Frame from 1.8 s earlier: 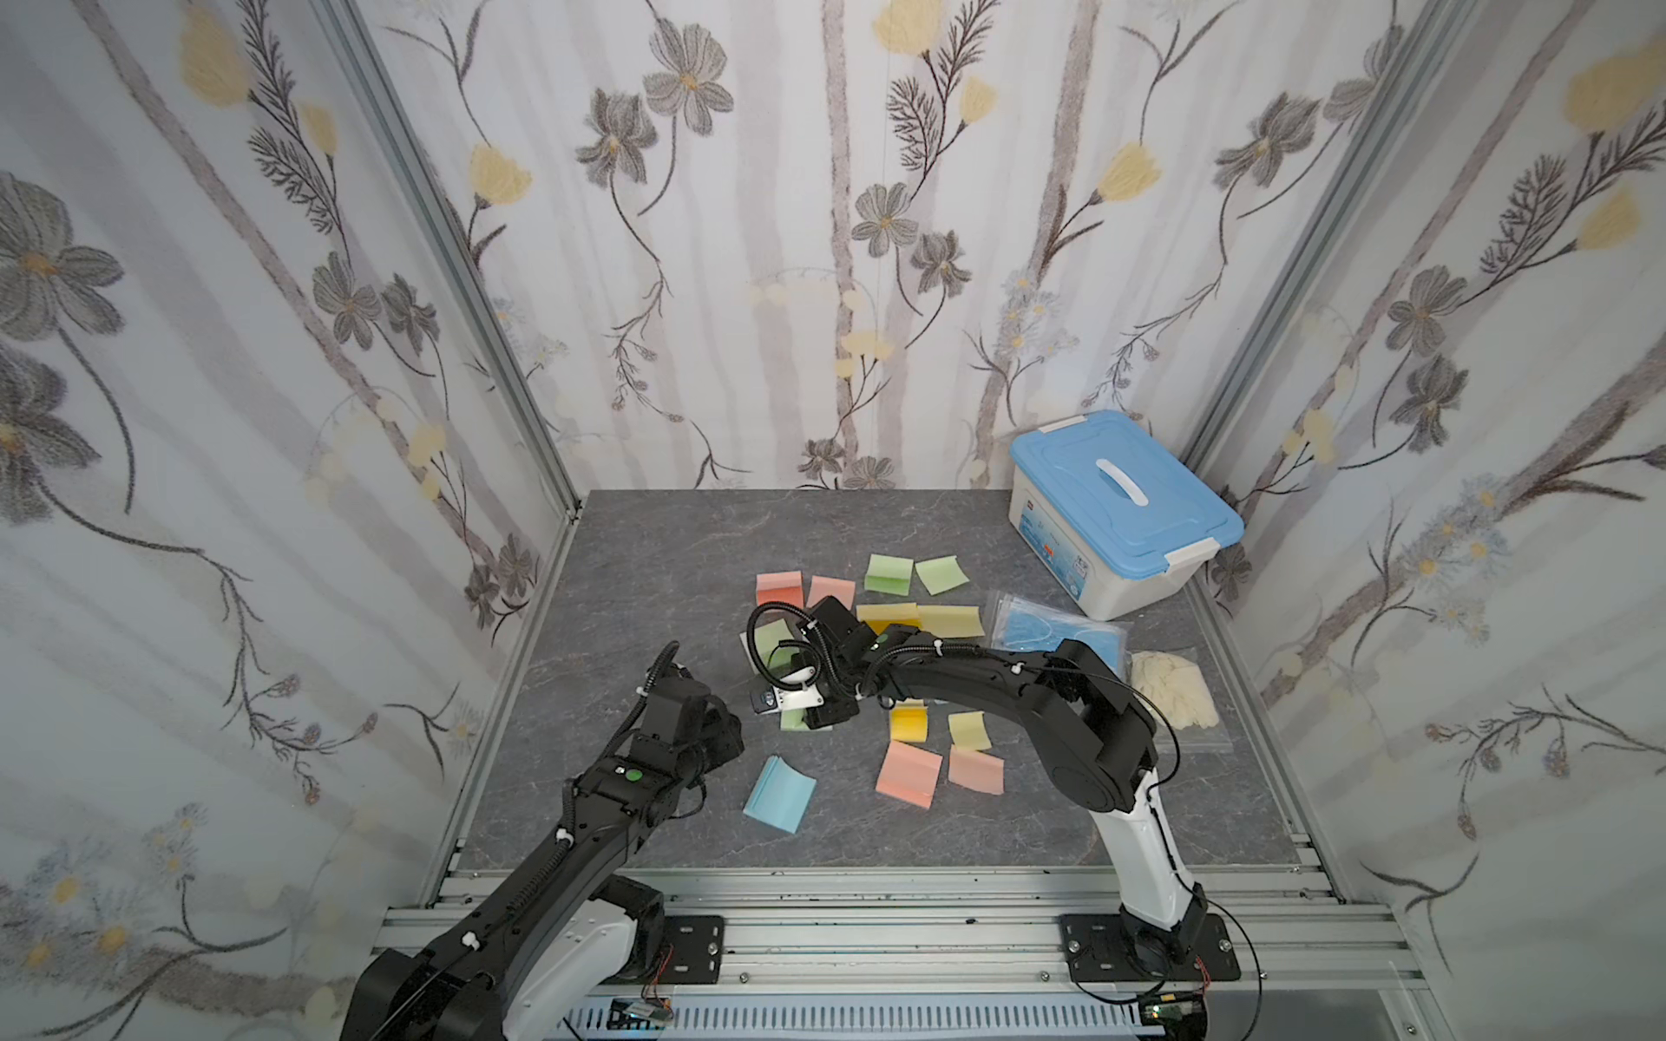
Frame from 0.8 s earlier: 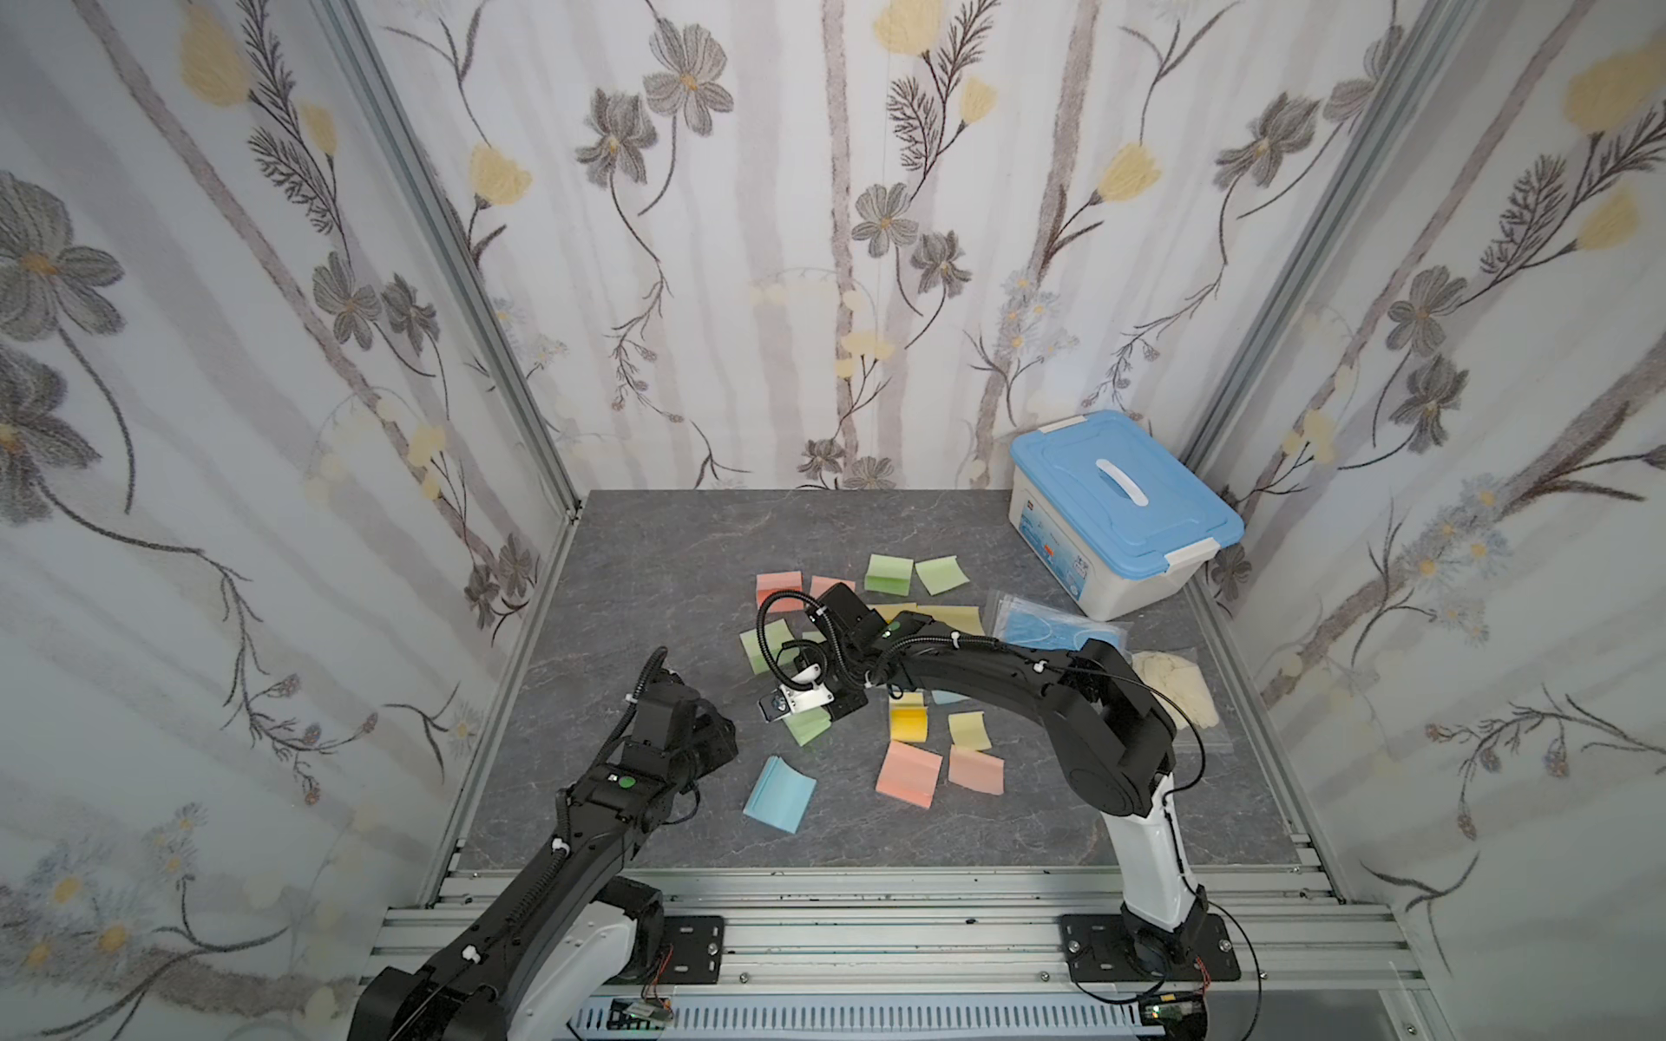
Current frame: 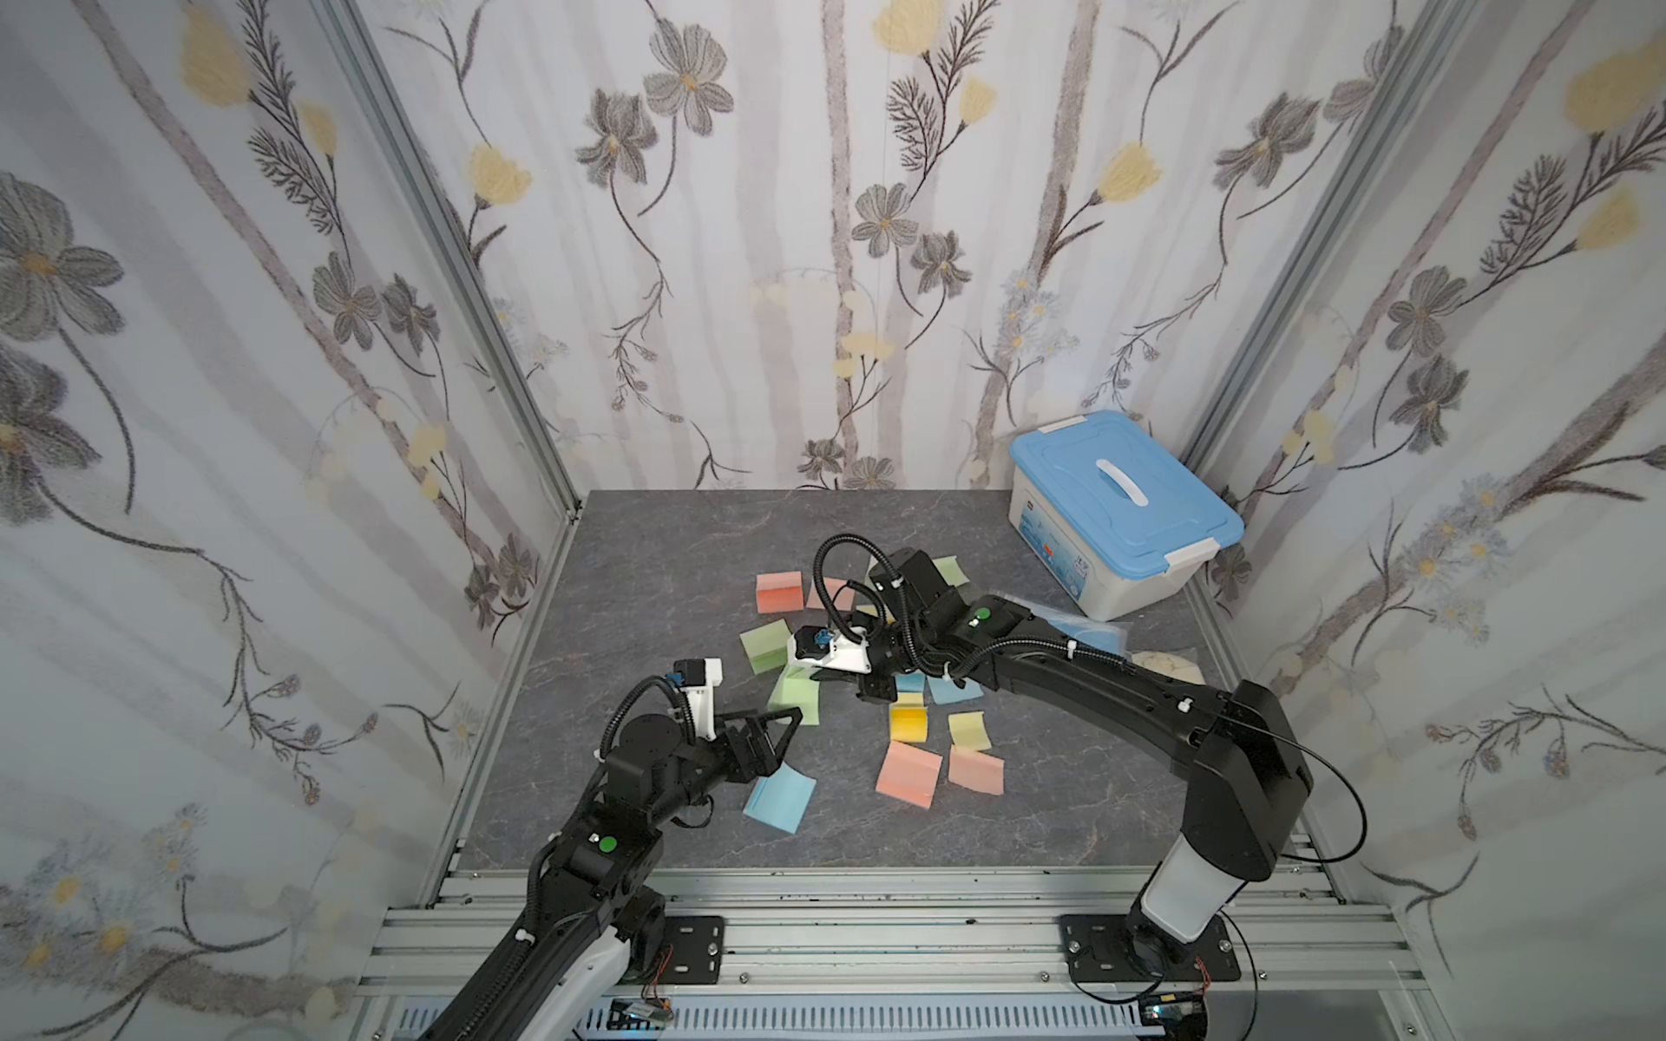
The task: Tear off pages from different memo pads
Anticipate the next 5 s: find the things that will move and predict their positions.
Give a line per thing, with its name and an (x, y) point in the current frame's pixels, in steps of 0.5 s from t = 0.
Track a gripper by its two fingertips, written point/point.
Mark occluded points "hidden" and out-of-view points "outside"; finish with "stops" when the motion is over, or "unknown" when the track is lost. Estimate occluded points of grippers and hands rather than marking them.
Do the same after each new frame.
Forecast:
green memo sheet: (797, 695) (802, 710) (810, 713) (814, 720) (792, 714) (760, 708) (747, 708) (751, 704) (767, 692) (783, 686) (793, 686)
small green memo strip: (802, 671) (817, 692) (833, 697) (835, 697) (835, 680) (833, 661) hidden (843, 677) stops
left gripper: (797, 710)/(778, 760) (820, 729)/(794, 778) (823, 737)/(797, 781) (816, 734)/(807, 748) (790, 723)/(785, 731) (763, 718)/(758, 726) (750, 718)/(747, 726) (753, 712)/(751, 720) (772, 702)/(771, 710) (797, 684)/(798, 697) (791, 679)/(796, 708)
right gripper: (810, 671)/(815, 677) (823, 695)/(828, 700) (838, 703)/(843, 708) (836, 701)/(841, 706) (838, 684)/(843, 689) (844, 667)/(850, 672) (852, 675)/(860, 680) (856, 683)/(866, 692) (908, 670)/(933, 705) (920, 684)/(952, 727) (886, 722)/(920, 762)

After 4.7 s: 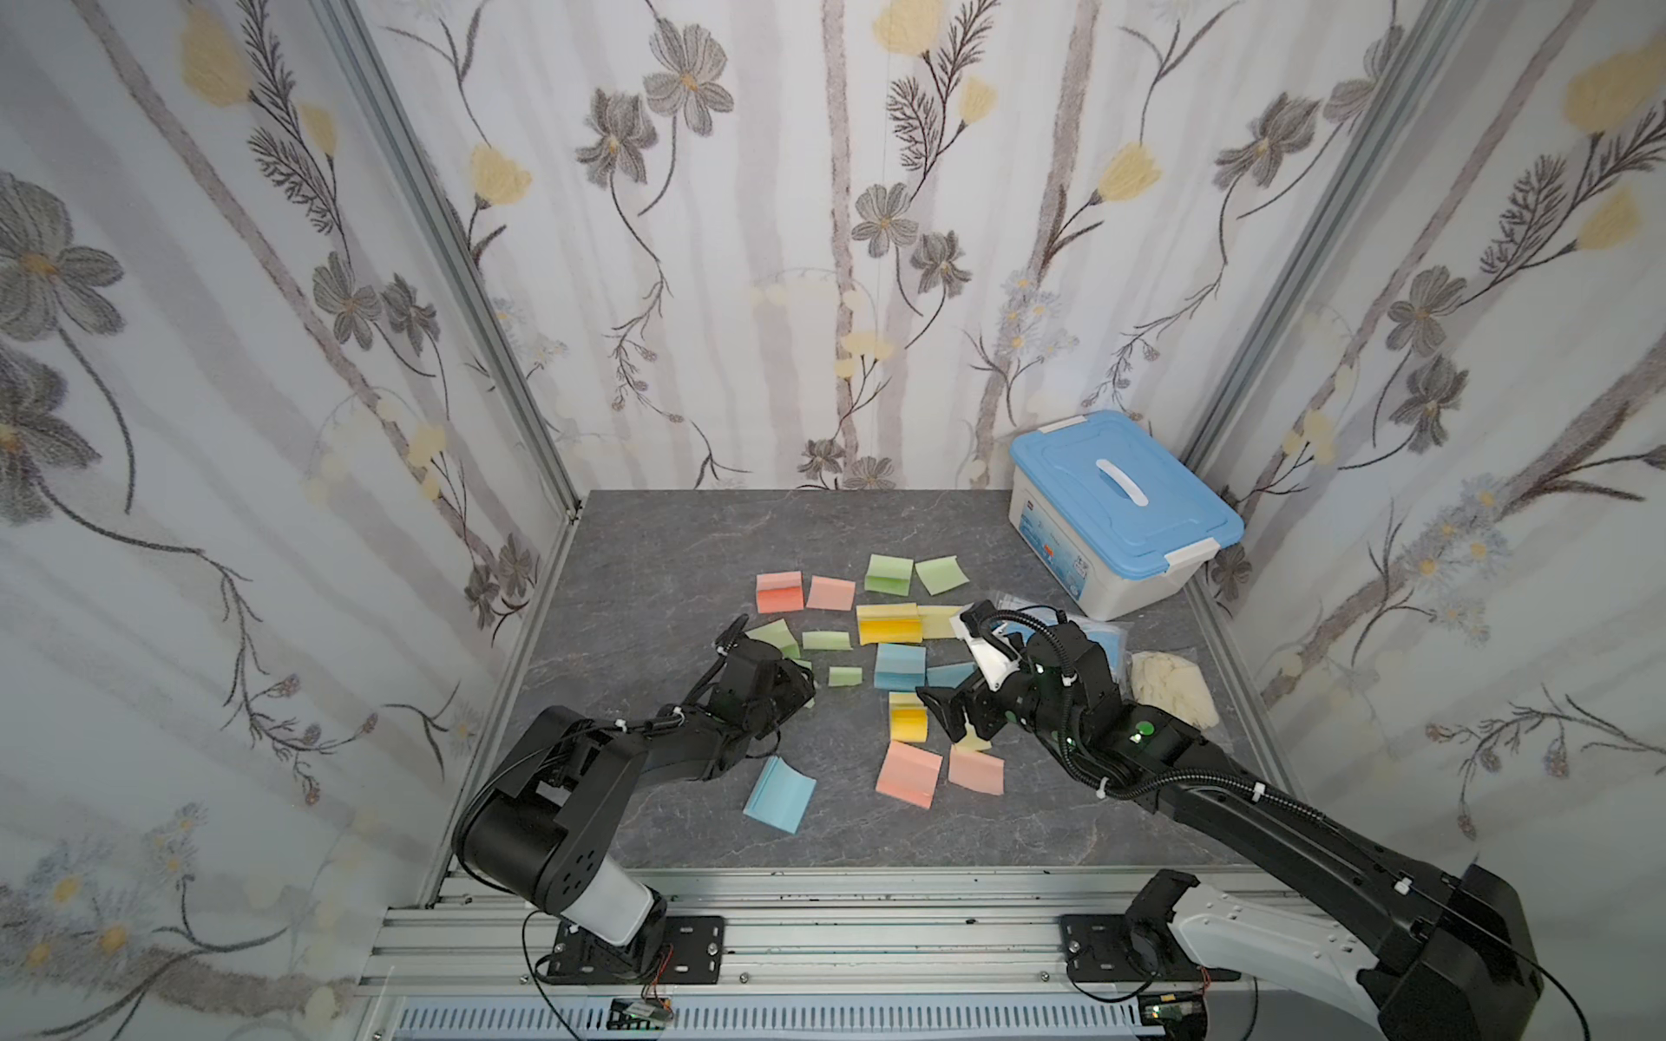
blue memo sheet: (778, 794) (778, 794) (786, 795) (817, 798) stops
small blue memo strip: (791, 770) (791, 770) (800, 773) (835, 782) (841, 776) hidden hidden hidden hidden hidden hidden
left gripper: (807, 677)/(810, 692) (783, 695)/(787, 728) (778, 763)/(775, 794) (807, 778)/(802, 809) (791, 746)/(787, 790) (758, 753)/(758, 795) stops
right gripper: (919, 692)/(953, 737) (867, 743)/(900, 781) (839, 791)/(866, 827) (852, 799)/(876, 833) (848, 799)/(874, 833) (822, 801)/(848, 832) stops

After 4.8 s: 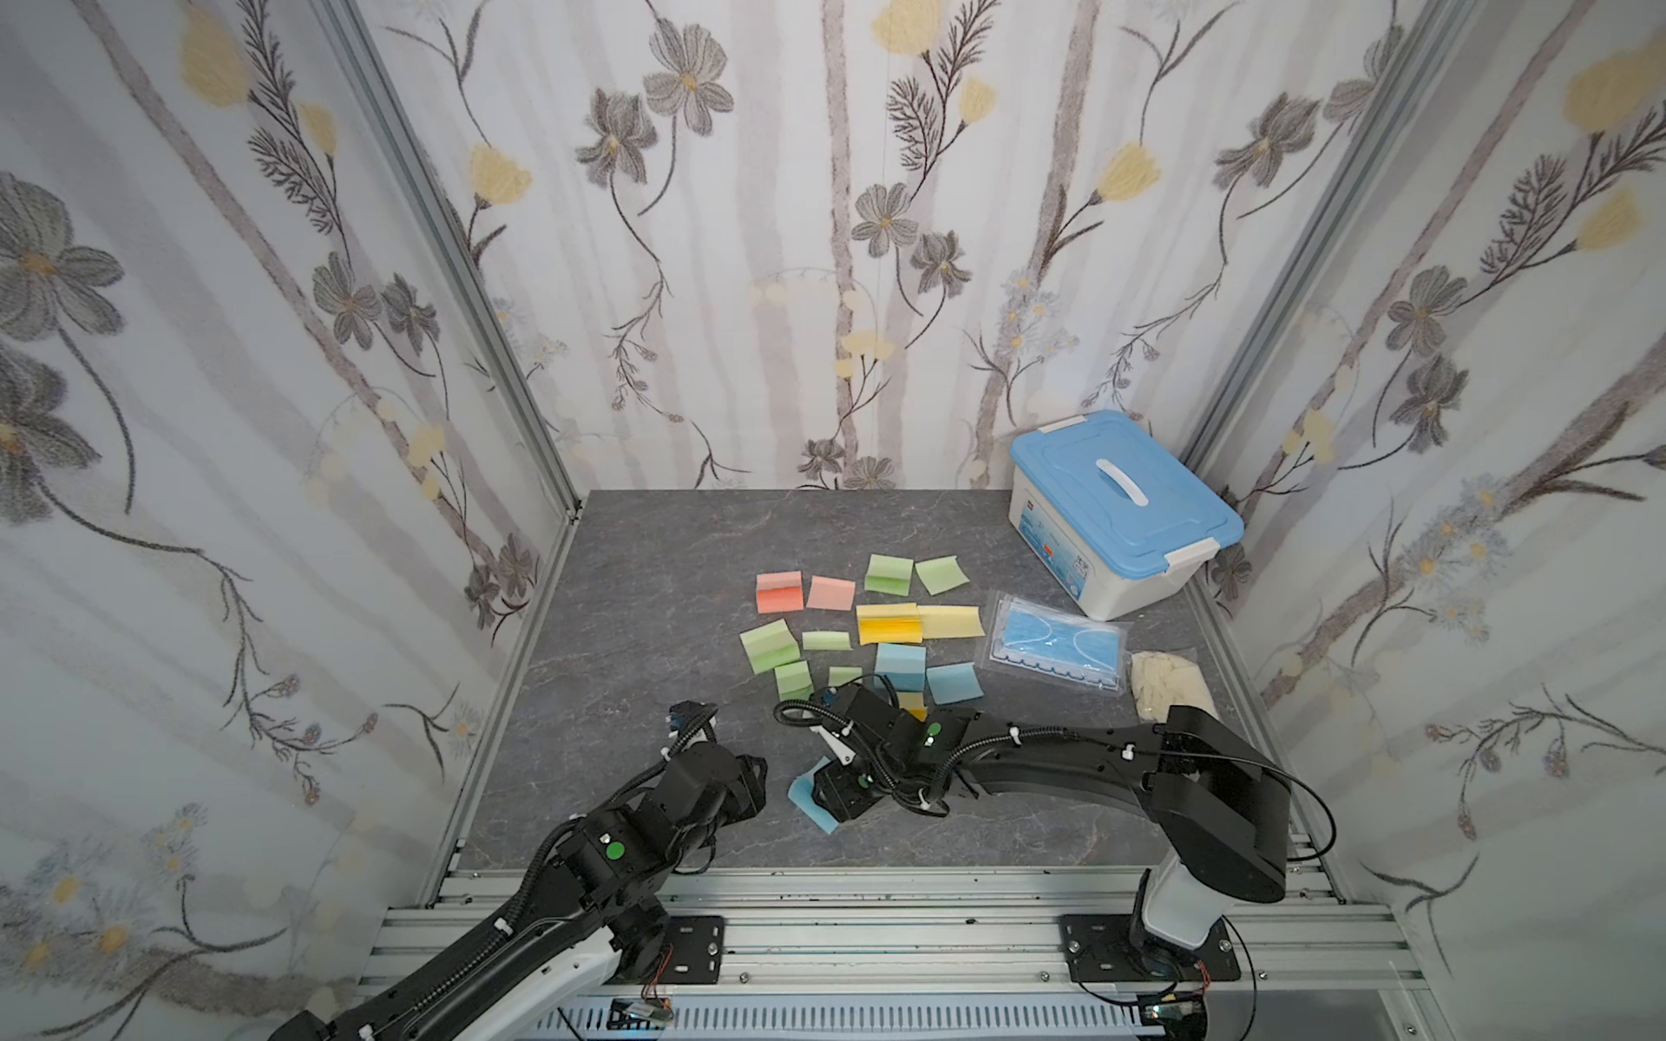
blue memo sheet: (823, 794) (823, 794) (823, 794) (823, 794) (830, 794) (832, 780) (834, 766) (836, 752) (833, 756) (849, 773) (821, 738)
left gripper: (760, 757)/(760, 799) (763, 760)/(763, 799) (763, 760)/(763, 799) (784, 763)/(781, 802) (804, 765)/(797, 799) (796, 763)/(788, 801) (787, 760)/(779, 802) (778, 757)/(771, 804) (824, 760)/(796, 809) (844, 777)/(814, 814) (812, 747)/(807, 755)
right gripper: (817, 789)/(843, 820) (823, 791)/(849, 822) (825, 789)/(849, 822) (828, 789)/(851, 822) (838, 794)/(854, 817) (842, 777)/(856, 797) (845, 761)/(859, 777) (849, 744)/(862, 757) (851, 736)/(859, 741) (870, 746)/(878, 752) (868, 716)/(876, 722)

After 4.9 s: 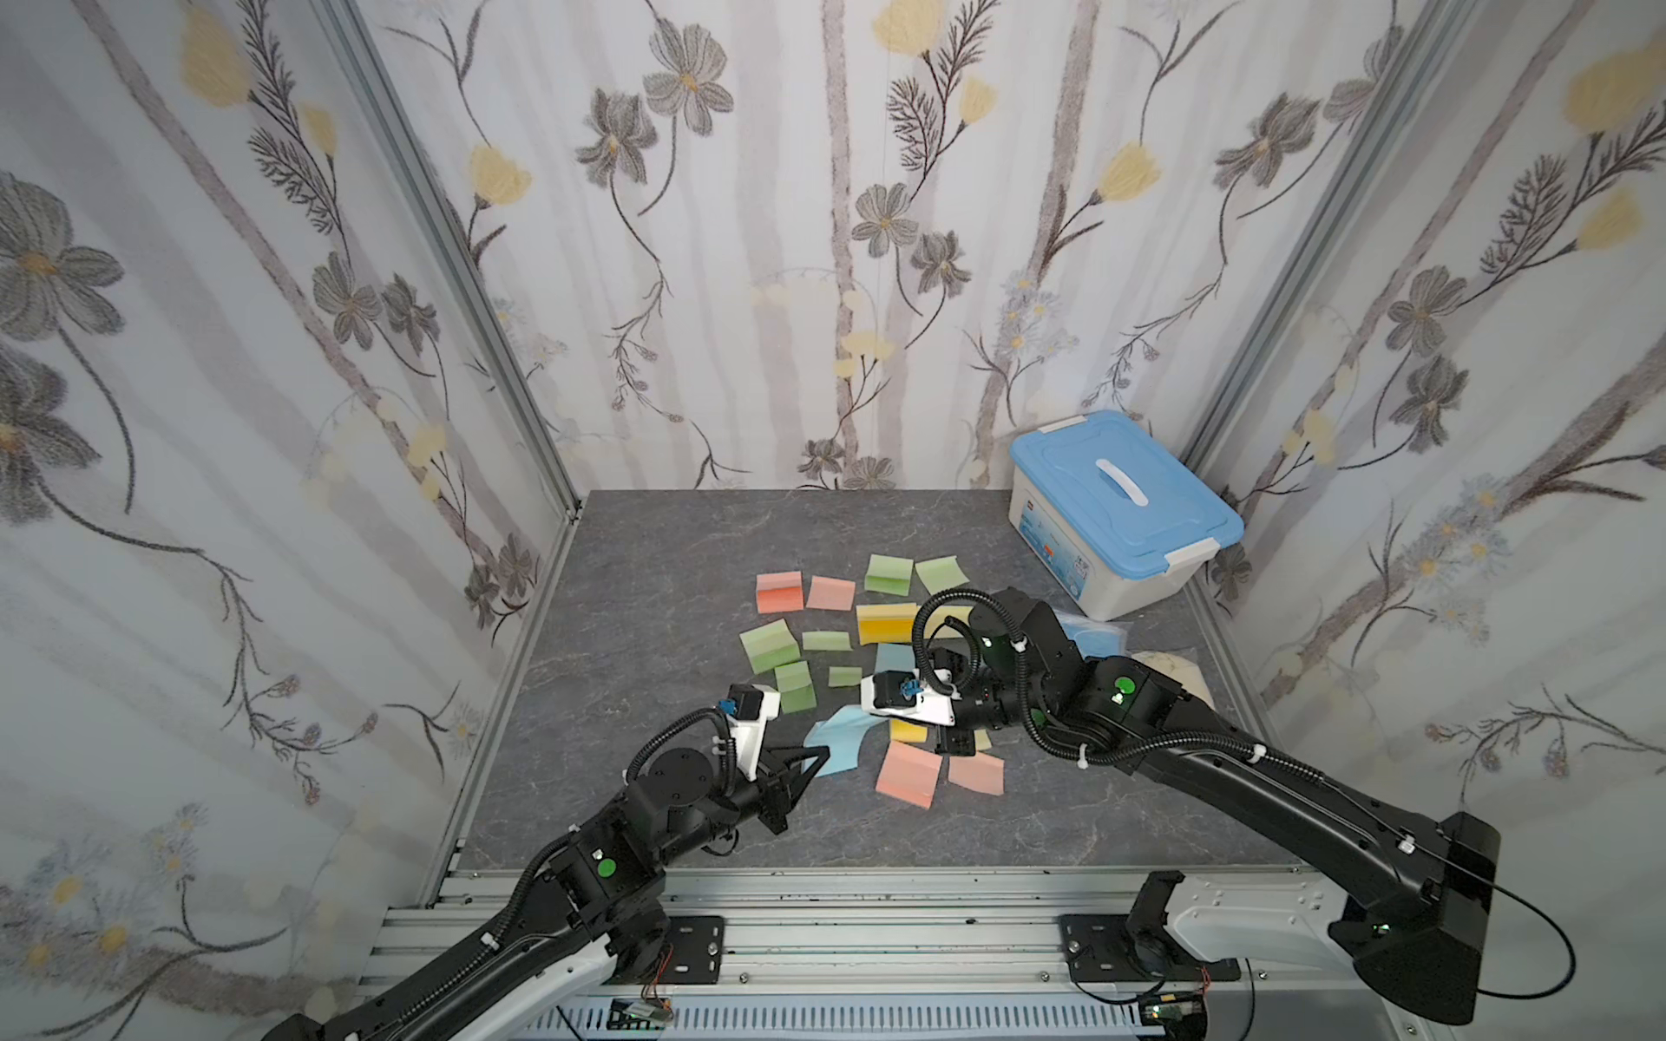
blue memo sheet: (838, 742) (752, 725) (698, 720) (710, 730) (755, 745) (773, 750) stops
small blue memo strip: (864, 716) hidden hidden hidden (836, 734) stops
left gripper: (828, 750)/(823, 757) (748, 737)/(745, 744) (698, 732)/(696, 740) (710, 739)/(708, 747) (758, 749)/(757, 760) (778, 747)/(776, 760) (724, 687)/(692, 708) (685, 679)/(661, 723) (669, 690)/(653, 731) (669, 697)/(653, 737) (656, 692)/(643, 739)
right gripper: (872, 713)/(880, 718) (854, 728)/(862, 735) (838, 742)/(847, 751) (844, 741)/(857, 756) (877, 728)/(902, 762) (916, 726)/(947, 760) (929, 708)/(958, 752) (1020, 679)/(1033, 721) (1078, 669)/(1083, 713) (1070, 666)/(1075, 710) (1036, 643)/(1036, 684)

